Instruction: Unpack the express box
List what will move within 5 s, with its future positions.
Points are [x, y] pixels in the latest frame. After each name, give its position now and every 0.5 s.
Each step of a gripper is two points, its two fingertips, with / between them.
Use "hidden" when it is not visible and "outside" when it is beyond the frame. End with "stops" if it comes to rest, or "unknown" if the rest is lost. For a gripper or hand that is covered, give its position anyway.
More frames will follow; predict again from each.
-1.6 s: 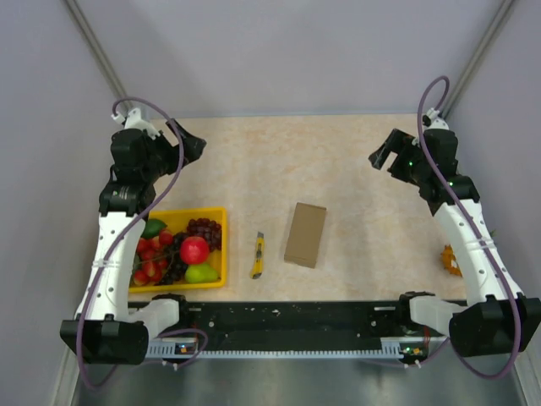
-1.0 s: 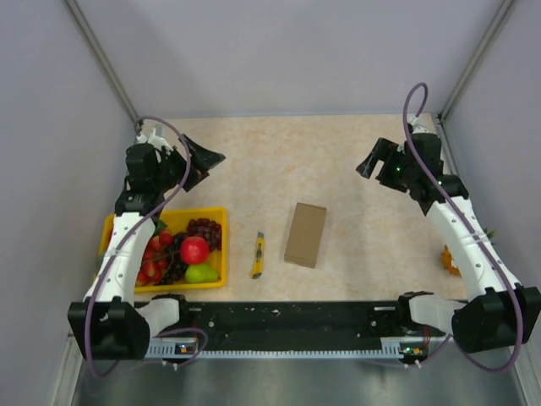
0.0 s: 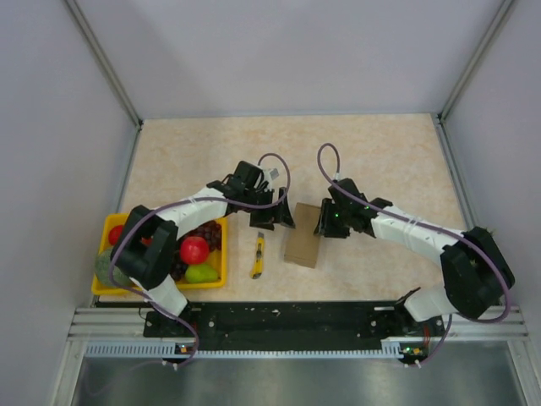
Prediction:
brown cardboard box: [305, 235] [303, 226] [301, 217] [300, 213] [300, 213] [300, 213] [300, 213] [301, 213] [292, 214] [271, 227] [277, 227]
robot's left gripper: [275, 228]/[294, 226] [284, 219]/[299, 216] [259, 207]/[278, 200] [226, 187]/[248, 181] [220, 197]/[243, 189] [219, 198]/[241, 190] [218, 200]/[241, 192] [219, 203]/[242, 195] [234, 207]/[254, 199] [250, 217]/[266, 205] [261, 220]/[272, 210]
robot's right gripper: [316, 233]/[324, 234] [308, 213]/[314, 214] [296, 196]/[323, 194] [287, 211]/[315, 205] [286, 213]/[314, 208] [286, 211]/[314, 206] [284, 214]/[313, 208] [291, 217]/[316, 212] [285, 216]/[302, 216] [274, 220]/[285, 224] [285, 220]/[299, 222]

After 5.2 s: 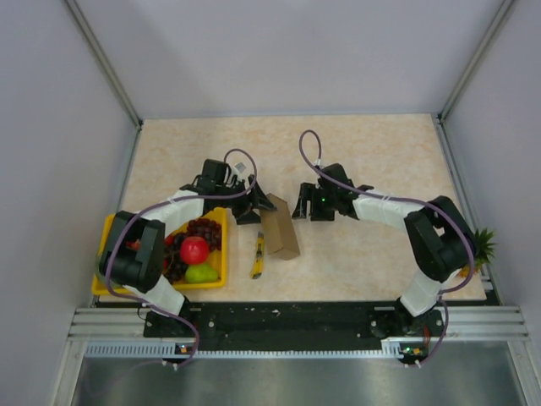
brown cardboard box: [279, 227] [289, 225] [292, 225] [292, 225] [292, 225] [291, 216] [294, 213] stops
robot's left gripper: [264, 220]/[277, 209] [271, 213]/[283, 202] [245, 208]/[263, 198] [235, 209]/[255, 199] [235, 209]/[254, 200] [236, 211]/[255, 202] [235, 213]/[254, 204] [214, 195]/[240, 187] [173, 202]/[200, 188] [174, 219]/[200, 204] [175, 222]/[201, 207]
robot's right gripper: [294, 216]/[311, 218] [309, 202]/[330, 203] [283, 205]/[310, 197] [281, 221]/[307, 211] [281, 228]/[299, 222] [281, 212]/[294, 214] [294, 197]/[317, 201] [275, 206]/[299, 202] [257, 229]/[275, 226] [256, 254]/[269, 253] [255, 254]/[268, 254]

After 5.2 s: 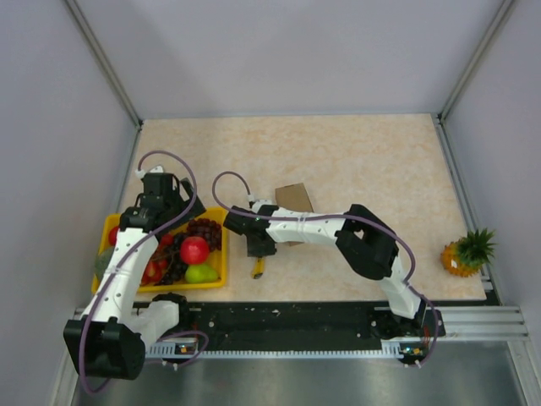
yellow utility knife: [260, 255] [266, 249] [272, 231] [274, 213] [271, 209] [268, 205] [273, 175] [282, 154] [286, 152] [289, 164] [284, 178]
robot's left gripper: [176, 223]/[202, 209] [181, 221]/[207, 207] [211, 221]/[232, 209] [247, 203]/[258, 194] [259, 195]/[264, 190] [264, 197]/[264, 197] [262, 148]/[262, 148] [267, 128]/[267, 128] [268, 140]/[273, 137] [268, 147]/[273, 150] [270, 161]/[272, 164]
robot's right gripper: [257, 254]/[265, 254] [267, 250]/[270, 249] [271, 222]/[275, 221] [271, 212]/[274, 211] [263, 212]/[266, 211] [256, 215]/[275, 210] [268, 180]/[288, 180] [270, 165]/[276, 164] [285, 169]/[286, 169] [289, 184]/[289, 183] [285, 193]/[286, 192]

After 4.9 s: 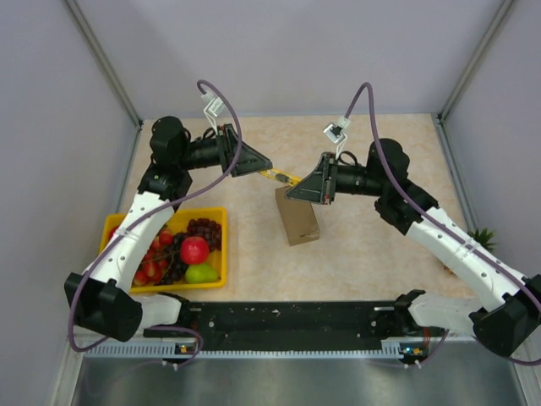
yellow utility knife: [284, 178] [283, 179] [287, 161] [289, 152] [289, 152] [288, 152] [303, 157] [320, 165] [336, 184] stops
robot's left gripper: [270, 160]/[272, 163] [269, 167]/[269, 167] [268, 149]/[268, 149] [269, 147]/[269, 147] [270, 146]/[270, 146] [270, 148]/[270, 148] [269, 149]/[272, 154] [258, 162]/[274, 155] [273, 210]/[290, 200] [282, 206]/[296, 199] [280, 202]/[293, 198]
robot's right gripper: [285, 193]/[286, 192] [285, 194]/[285, 193] [283, 175]/[287, 169] [281, 153]/[282, 151] [280, 151]/[280, 150] [280, 151]/[280, 151] [280, 153]/[280, 153] [314, 160]/[315, 160] [323, 185]/[324, 185] stops

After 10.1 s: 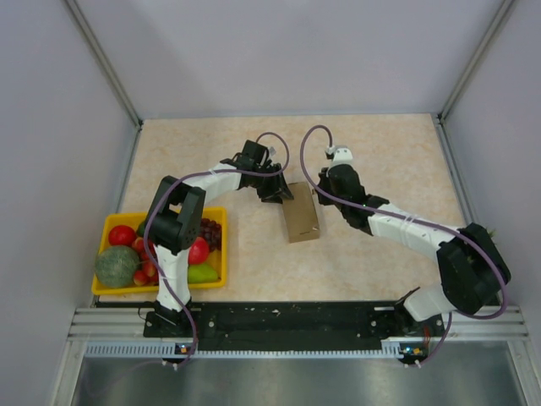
yellow utility knife: [330, 187] [331, 188] [332, 187] [332, 187] [332, 187] [332, 188] [332, 188] [332, 189] [333, 191] [333, 195] [333, 200]
robot's right gripper: [319, 187]/[321, 187] [319, 188]/[321, 188] [319, 187]/[321, 186] [320, 187]/[321, 187] [319, 188]/[321, 188] [319, 188]/[321, 188] [320, 189]/[321, 189] [320, 191]/[322, 191] [322, 193]/[324, 193] [322, 196]/[323, 196] [323, 203]/[324, 203]

